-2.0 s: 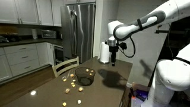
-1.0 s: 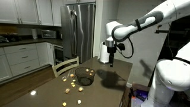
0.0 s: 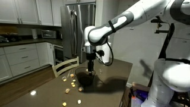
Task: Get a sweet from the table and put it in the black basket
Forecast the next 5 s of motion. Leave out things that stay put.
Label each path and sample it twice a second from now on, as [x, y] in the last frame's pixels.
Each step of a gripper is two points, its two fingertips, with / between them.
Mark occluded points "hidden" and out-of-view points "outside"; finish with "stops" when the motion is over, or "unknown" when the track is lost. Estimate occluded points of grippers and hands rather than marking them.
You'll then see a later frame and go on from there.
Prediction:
wrapped orange sweet: [81, 89] [81, 89] [81, 89] [81, 89] [81, 89] [81, 89] [81, 89] [82, 89] [85, 89] [87, 91] [90, 92]
gripper: [93, 71]/[91, 75] [85, 80]/[83, 85] [82, 84]/[80, 90] [81, 84]/[80, 92] [81, 85]/[80, 92] [79, 84]/[80, 92] [81, 85]/[81, 92] [81, 87]/[81, 90] [82, 87]/[82, 87] [82, 84]/[82, 85] [84, 82]/[84, 87]

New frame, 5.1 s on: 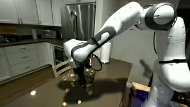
wrapped orange sweet: [90, 93] [90, 93] [90, 93] [90, 93] [90, 93] [90, 93] [90, 93] [89, 93] [86, 86] [84, 77] [83, 71]
gripper: [85, 82]/[84, 87] [87, 81]/[86, 88] [88, 83]/[87, 90] [89, 86]/[89, 93] [91, 89]/[91, 96] [90, 91]/[90, 98] [91, 94]/[91, 97] [91, 94]/[91, 97] [87, 88]/[87, 90] [84, 76]/[84, 78] [84, 70]/[83, 72]

